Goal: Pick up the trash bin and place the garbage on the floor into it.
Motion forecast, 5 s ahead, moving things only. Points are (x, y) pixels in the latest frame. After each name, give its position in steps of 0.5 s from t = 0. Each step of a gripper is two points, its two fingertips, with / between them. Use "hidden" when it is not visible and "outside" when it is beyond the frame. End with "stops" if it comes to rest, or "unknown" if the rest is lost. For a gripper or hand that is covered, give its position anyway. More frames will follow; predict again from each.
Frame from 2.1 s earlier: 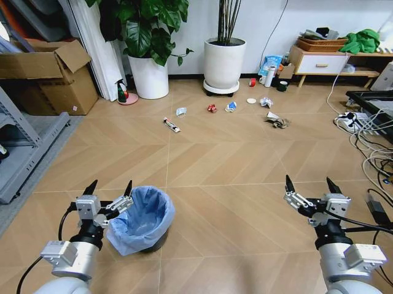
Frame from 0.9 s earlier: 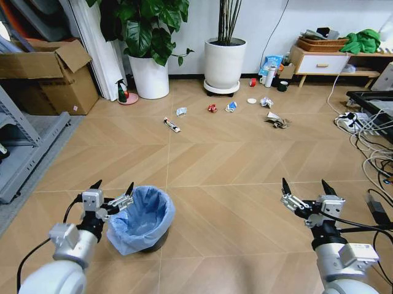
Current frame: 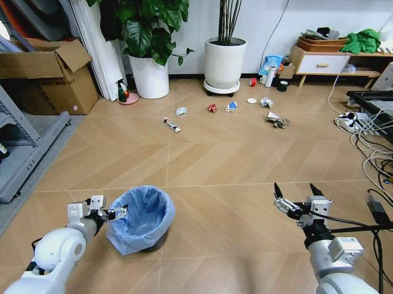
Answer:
trash bin with blue liner: (141, 220) (141, 220) (141, 220) (141, 216) (136, 196) (126, 178) (130, 179) (133, 180) (136, 181) stops
toothpaste box: (172, 125) (172, 125) (172, 125) (172, 125) (172, 125) (172, 126) (173, 128) (174, 131) (178, 136) (186, 145) (194, 154)
light blue face mask: (181, 111) (181, 111) (181, 111) (181, 111) (181, 111) (181, 112) (182, 114) (184, 117) (187, 121) (195, 128) (203, 136)
crushed red can: (212, 108) (212, 108) (212, 108) (212, 108) (212, 108) (213, 109) (214, 111) (216, 113) (220, 117) (229, 124) (238, 131)
robot's left gripper: (105, 207)/(127, 206) (109, 208)/(130, 207) (114, 211)/(125, 210) (119, 210)/(119, 210) (112, 187)/(112, 187) (98, 179)/(98, 179) (103, 179)/(103, 179) (105, 178)/(105, 178) stops
robot's right gripper: (308, 185)/(277, 185) (308, 187)/(277, 186) (307, 186)/(277, 185) (308, 185)/(278, 184) (315, 178)/(284, 176) (317, 174)/(285, 173) (316, 175)/(285, 174) stops

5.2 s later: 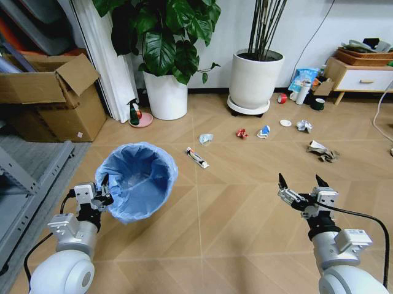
trash bin with blue liner: (138, 181) (138, 181) (138, 182) (138, 181) (133, 182) (127, 182) (126, 185) (127, 184) (127, 183) (128, 185) (139, 193)
toothpaste box: (197, 157) (205, 175) (213, 194) (219, 213) (220, 216) (220, 216) (220, 216) (219, 216) (217, 217) (227, 194) (213, 145)
light blue face mask: (206, 138) (214, 152) (221, 166) (227, 180) stops
crushed red can: (242, 134) (253, 146) (263, 160) (270, 172) (272, 174) (272, 174) (272, 174) (272, 174) (272, 174) (272, 174) hidden
robot's left gripper: (107, 177)/(108, 177) (108, 177)/(108, 177) (108, 177)/(109, 177) (108, 178)/(108, 178) (106, 179)/(106, 179) (98, 179)/(99, 179) (98, 181)/(98, 181) (100, 181)/(100, 181) (100, 179)/(100, 179) (101, 180)/(101, 180) (110, 185)/(110, 185)
robot's right gripper: (314, 176)/(282, 175) (314, 177)/(282, 176) (312, 178)/(281, 177) (310, 178)/(280, 177) (285, 178)/(264, 183) (238, 196)/(223, 205) (222, 204)/(208, 212) (219, 208)/(208, 214) (215, 212)/(212, 214) (219, 195)/(219, 195) (217, 140)/(217, 140)

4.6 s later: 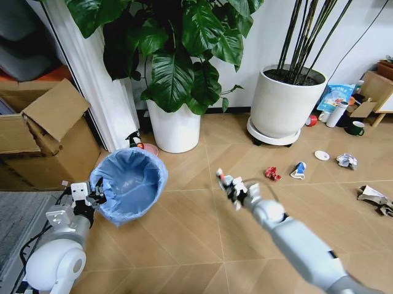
trash bin with blue liner: (128, 185) (142, 195) (160, 189) (157, 190) (158, 188) (147, 187) (146, 192) (146, 194) (146, 193) (147, 193) (150, 194)
toothpaste box: (228, 189) (209, 134) (160, 147) (146, 158) (168, 193) (156, 192) (155, 197) (155, 199) (155, 199) stops
light blue face mask: (227, 182) (227, 182) (227, 182) hidden hidden (227, 182) (227, 183) (229, 191) (232, 206) (235, 218) (234, 217)
crushed red can: (272, 174) hidden (272, 174) (272, 174) (272, 174) (272, 174) (272, 174) (276, 182) hidden hidden (287, 206)
robot's left gripper: (102, 180)/(102, 180) (117, 187)/(117, 187) (138, 179)/(138, 179) (137, 179)/(137, 179) (137, 177)/(137, 177) (125, 178)/(125, 178) (124, 185)/(124, 185) (123, 184)/(123, 184) (122, 184)/(123, 184) (123, 184)/(123, 184) (126, 184)/(126, 184)
robot's right gripper: (223, 186)/(223, 186) (205, 130)/(205, 130) (155, 141)/(155, 141) (143, 150)/(139, 153) (163, 147)/(147, 157) (232, 145)/(213, 152) (263, 170)/(242, 175) (263, 177)/(242, 181) (261, 178)/(241, 183) (265, 184)/(245, 187) (254, 208)/(237, 211)

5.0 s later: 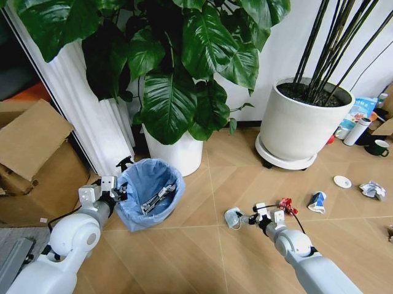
trash bin with blue liner: (150, 194) (150, 194) (150, 193) (151, 194) (153, 195) (157, 194) (162, 190) (164, 187) (162, 187) (160, 189) (157, 190)
toothpaste box: (158, 198) (158, 199) (158, 198) (160, 199) (161, 200) (165, 200) (170, 195) (172, 192) (171, 192) (169, 194) (167, 195)
light blue face mask: (234, 217) (233, 217) (230, 218) (232, 200) (233, 181) (220, 161) (189, 165) (167, 179) (162, 197) (159, 199) (157, 201)
robot's left gripper: (126, 184)/(126, 184) (126, 184)/(126, 184) (126, 183)/(126, 183) (127, 183)/(127, 183) (127, 183)/(127, 183) (135, 184)/(135, 184) (147, 178)/(147, 178) (143, 176)/(143, 176) (139, 176)/(139, 176) (133, 181)/(133, 181) (134, 180)/(135, 180)
robot's right gripper: (254, 208)/(237, 211) (239, 214)/(223, 217) (236, 217)/(225, 219) (234, 217)/(232, 218) (236, 205)/(236, 205) (225, 159)/(225, 159) (182, 162)/(182, 162) (179, 165)/(171, 170) (194, 154)/(175, 162) (230, 167)/(210, 175) (248, 171)/(228, 177)

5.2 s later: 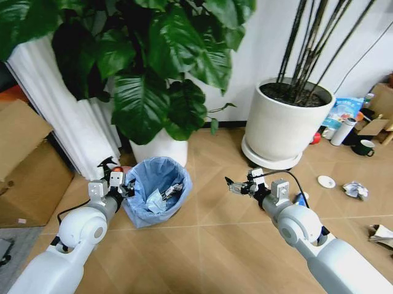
crushed red can: hidden (240, 208) (217, 208) (210, 209) (213, 215) (214, 224) stops
robot's right gripper: (247, 172)/(227, 177) (247, 174)/(227, 180) (249, 174)/(229, 180) (249, 177)/(229, 183) (248, 179)/(228, 186) (246, 180)/(226, 187) (237, 210)/(221, 218) (230, 224)/(214, 231) (223, 224)/(207, 230) (220, 225)/(204, 231) (222, 225)/(208, 230)

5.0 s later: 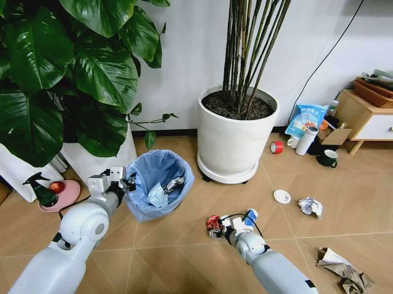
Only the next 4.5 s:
trash bin with blue liner: (159, 184) (158, 184) (159, 187) (160, 189) (174, 191) (177, 190) (174, 189) (171, 188) stops
toothpaste box: (168, 188) (168, 188) (168, 191) (170, 194) (182, 196) (185, 195) (182, 194) (179, 193) stops
light blue face mask: (158, 195) (157, 195) (158, 198) (159, 200) (172, 203) (176, 202) (172, 202) (168, 201) (165, 201) (165, 202)
crushed red can: (215, 225) (219, 223) (232, 202) (233, 156) (202, 156) (186, 174) (178, 186) (170, 199) (167, 204) (165, 205)
robot's left gripper: (135, 175)/(135, 175) (135, 174)/(135, 174) (136, 177)/(136, 177) (138, 179)/(138, 179) (154, 181)/(154, 181) (159, 179)/(159, 179) (152, 178)/(152, 178) (147, 177)/(147, 177) stops
robot's right gripper: (222, 225)/(208, 230) (219, 226)/(213, 227) (226, 205)/(223, 205) (228, 156)/(224, 157) (196, 151)/(192, 152) (191, 169)/(179, 176) (217, 157)/(197, 164) (267, 184)/(248, 184) (269, 208)/(251, 209) (248, 218)/(232, 219)

